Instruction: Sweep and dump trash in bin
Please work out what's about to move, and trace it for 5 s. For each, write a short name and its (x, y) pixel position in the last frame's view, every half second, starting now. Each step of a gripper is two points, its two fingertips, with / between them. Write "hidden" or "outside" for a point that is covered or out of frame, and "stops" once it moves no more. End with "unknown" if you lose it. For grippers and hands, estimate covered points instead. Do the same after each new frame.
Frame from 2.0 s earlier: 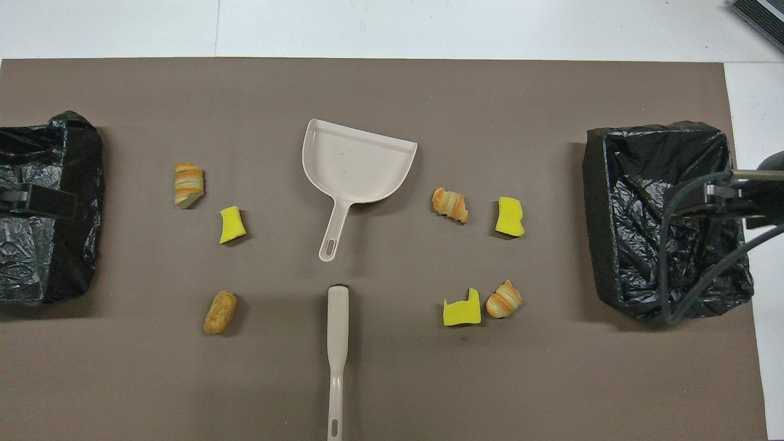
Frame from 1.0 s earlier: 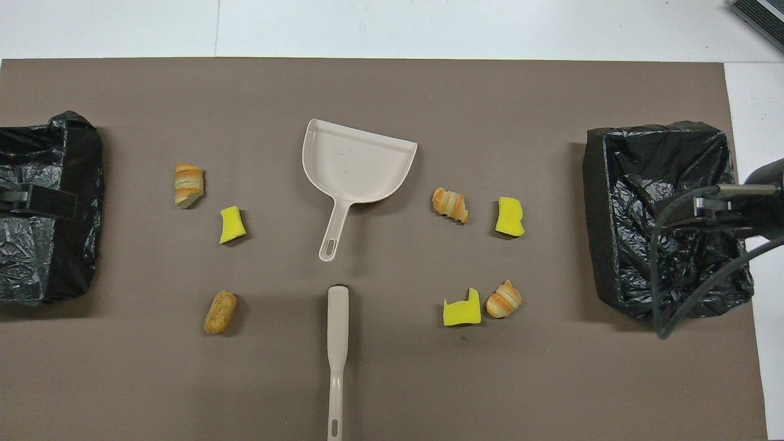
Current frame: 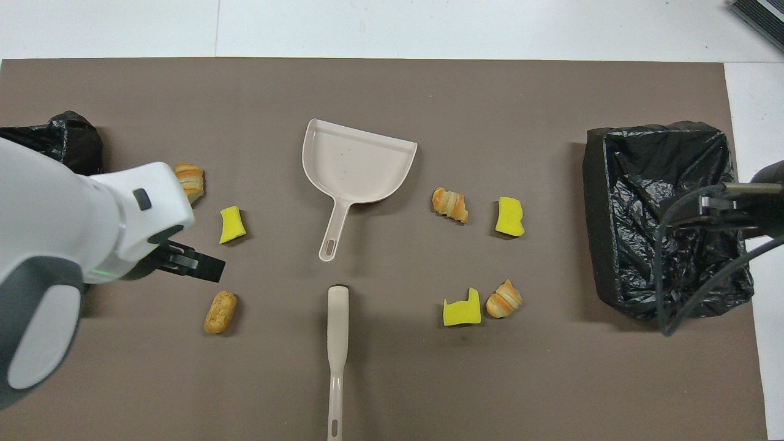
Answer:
beige dustpan: (355, 169) (355, 169) (355, 169) (355, 169) (355, 169) (355, 169) (355, 169) (352, 164) (343, 151) (331, 163) (323, 185)
beige hand brush: (337, 358) (337, 358) (337, 358) (337, 358) (337, 358) (337, 358) (296, 358) (247, 339) (205, 297) (159, 246) (149, 224)
robot's left gripper: (210, 267)/(149, 249) (285, 316)/(230, 297) (334, 365)/(285, 350) (353, 387)/(308, 375) (352, 386)/(320, 378) (340, 386)/(327, 382) (297, 397)/(284, 395) (249, 372)/(235, 372) (217, 332)/(202, 333) (148, 269)/(133, 267) (140, 238)/(127, 236)
robot's right gripper: (743, 229)/(666, 223) (698, 219)/(624, 214) (545, 199)/(485, 191) (431, 193)/(378, 188) (349, 209)/(301, 201) (348, 224)/(302, 217) (355, 235)/(313, 228) (344, 238)/(329, 235) (348, 221)/(331, 219) (360, 231)/(344, 236) (386, 232)/(375, 245)

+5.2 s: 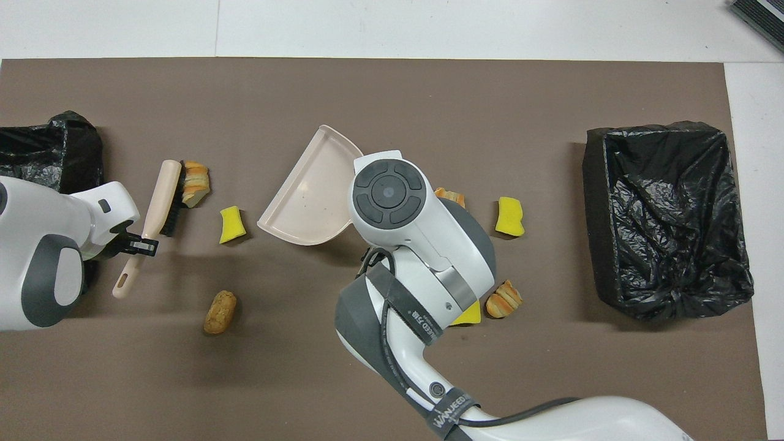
beige dustpan: (321, 194) (334, 218) (346, 228) stops
beige hand brush: (152, 223) (188, 250) (234, 261) (291, 272) (306, 284) (243, 299) (209, 347) (213, 366) (240, 345) (278, 298) (302, 279)
striped bread piece: (195, 184) (240, 197) (278, 197) (295, 189) stops
small yellow sponge piece: (232, 224) (241, 233) (276, 227) (335, 231) (352, 240) (324, 246) (323, 241) (323, 241) (323, 241) (333, 235) (359, 215)
brown oval nugget: (220, 312) (220, 312) (220, 312) hidden hidden (220, 312) (220, 312) (225, 307) (243, 287) (298, 249) (353, 242)
robot's left gripper: (147, 245)/(135, 243) (182, 275)/(170, 271) (231, 285)/(218, 282) (290, 294)/(278, 291) (312, 305)/(299, 302) (243, 319)/(229, 320) (225, 359)/(211, 367) (235, 388)/(223, 398) (262, 352)/(250, 359) (291, 312)/(279, 315) (304, 308)/(291, 305)
robot's right gripper: (395, 226)/(387, 240) (409, 233)/(405, 249) (422, 232)/(420, 247) (424, 229)/(422, 245) stops

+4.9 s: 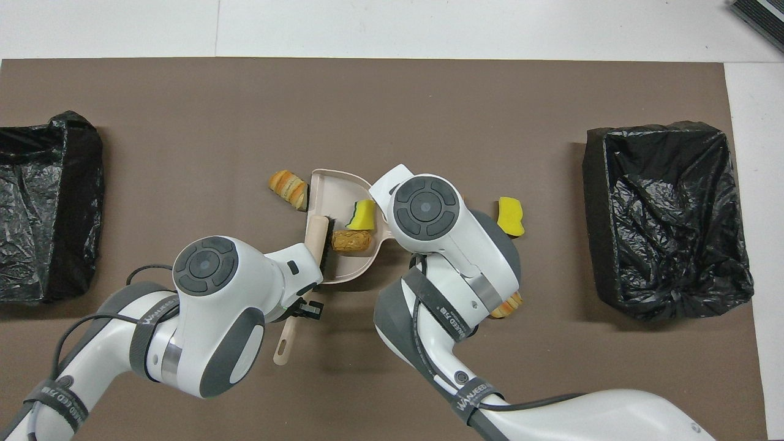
beige dustpan: (348, 227) (350, 222) (348, 213) (349, 213) (361, 212) (370, 210) (418, 199) (534, 193) (631, 190) (684, 198) (723, 219)
beige hand brush: (306, 283) (279, 255) (244, 214) (260, 224) (292, 242) (278, 235) (247, 244) (285, 318) (308, 366) (318, 372) (320, 371)
striped bread piece: (289, 190) (289, 190) (291, 191) (297, 196) (331, 234) (344, 237) (394, 230) (506, 227) (601, 226) (650, 234) (684, 253)
small yellow sponge piece: (363, 216) (350, 210) (350, 201) (350, 201) (350, 207) (361, 204) (409, 194) (521, 187) (617, 184) (668, 191) (704, 209)
brown oval nugget: (352, 241) (356, 239) (354, 230) (354, 230) (360, 240) (373, 238) (426, 228) (542, 226) (636, 224) (689, 233) (727, 252)
robot's left gripper: (303, 308)/(291, 305) (270, 283)/(257, 279) (233, 233)/(221, 228) (250, 247)/(240, 242) (284, 270)/(273, 266) (278, 266)/(268, 262) (236, 266)/(224, 264) (290, 338)/(276, 337) (317, 393)/(303, 393) (328, 396)/(307, 397) (331, 348)/(282, 356)
robot's right gripper: (421, 225)/(419, 241) (425, 223)/(423, 238) (422, 214)/(419, 230) (421, 215)/(419, 230) (431, 209)/(430, 224) (443, 202)/(443, 217) (499, 180)/(500, 196) (614, 177)/(616, 193) (722, 172)/(723, 190) outside outside

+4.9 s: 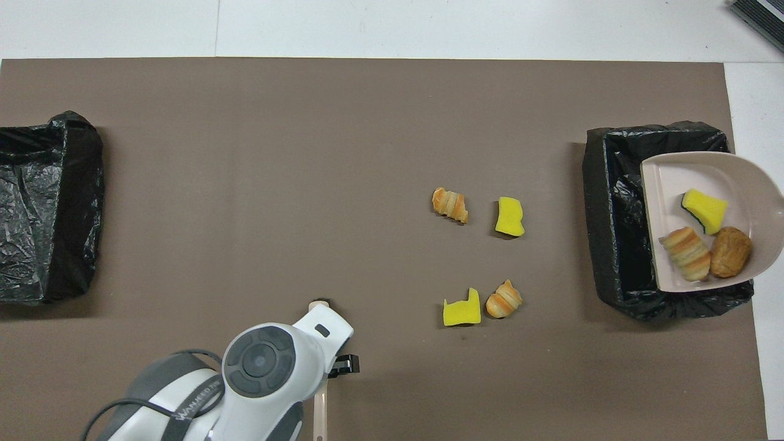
beige dustpan: (722, 219) (726, 219) (727, 217) (729, 210) (735, 193) (684, 157) (579, 119) (476, 103) (417, 117) (348, 145) (323, 163)
striped bread piece: (686, 254) (670, 251) (637, 251) (626, 251) (626, 251) hidden hidden (626, 251) stops
small yellow sponge piece: (704, 209) (699, 209) (682, 207) (666, 207) (672, 205) hidden hidden (679, 203) stops
brown oval nugget: (730, 252) (708, 252) (665, 254) (650, 255) (650, 255) hidden hidden (650, 255) stops
robot's left gripper: (342, 366)/(293, 372) (261, 275)/(211, 284) (162, 206)/(108, 207) (101, 192)/(39, 192) (70, 214)/(1, 219) (84, 223)/(15, 223) (87, 225)/(18, 221) (86, 224)/(17, 221) stops
robot's right gripper: outside outside outside outside outside outside (676, 144)/(663, 165) (526, 178)/(507, 188) (442, 194)/(422, 196) (348, 222)/(331, 223) (333, 237)/(316, 238)

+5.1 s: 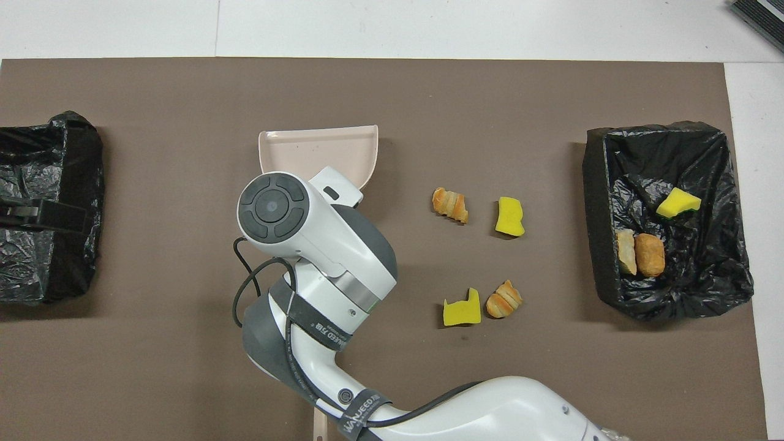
beige dustpan: (320, 167) (310, 187) (313, 182) (315, 181) (316, 180) (316, 180) (316, 180) (316, 180) (316, 180) (301, 150) (256, 133)
robot's left gripper: (81, 224)/(11, 221) (80, 224)/(11, 221) (78, 225)/(9, 222) (92, 210)/(26, 207) (139, 184)/(81, 180) (231, 181)/(180, 177) (320, 227)/(273, 227) (334, 245)/(289, 247) (320, 245)/(304, 246) (297, 220)/(281, 219) (216, 195)/(202, 187)
robot's right gripper: (329, 242)/(313, 243) (320, 258)/(304, 260) (319, 252)/(303, 252) (326, 247)/(306, 246) (347, 229)/(306, 225) (438, 198)/(384, 183) (570, 186)/(508, 165) (659, 217)/(587, 198) (704, 223)/(628, 208) (698, 222)/(623, 209) (660, 236)/(586, 228)

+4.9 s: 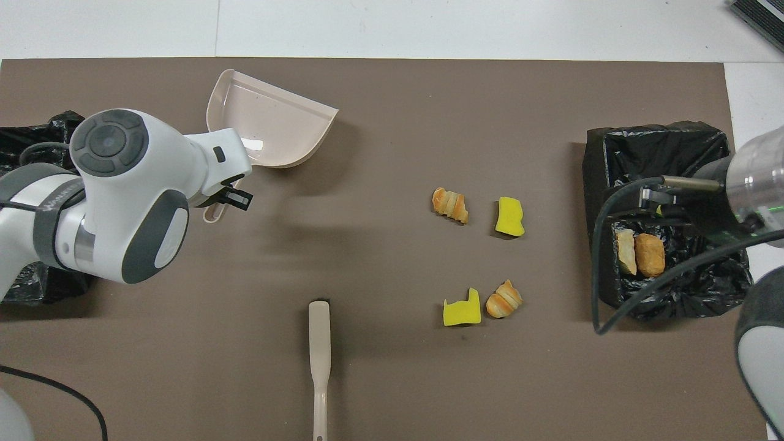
beige dustpan: (263, 126) (233, 158) (212, 205) (213, 228) (217, 236) (217, 239) (217, 236) (247, 216) (295, 222) (330, 237) (343, 254)
beige hand brush: (320, 371) (320, 371) (320, 371) (320, 371) (320, 371) (320, 371) (325, 363) (394, 344) (477, 352) (514, 354) (477, 344)
small striped croissant: (503, 299) (503, 299) (503, 299) (503, 299) (503, 299) (503, 299) (503, 299) (503, 299) (503, 299) (500, 299) (477, 294)
robot's left gripper: (230, 195)/(214, 188) (166, 205)/(156, 193) (115, 218)/(114, 202) (123, 227)/(125, 212) (128, 236)/(130, 221) (129, 238)/(131, 223) (130, 239)/(131, 224) (163, 226)/(162, 211) (224, 231)/(222, 216) (255, 258)/(252, 243) (264, 276)/(261, 261)
robot's right gripper: (680, 227)/(605, 216) (564, 298)/(495, 294) (420, 389)/(361, 381) (359, 399)/(309, 394) (347, 413)/(302, 413) (337, 419)/(306, 420) (328, 409)/(315, 409) (391, 395)/(377, 392) (506, 416)/(492, 410) (517, 397)/(504, 390) (463, 389)/(452, 381)

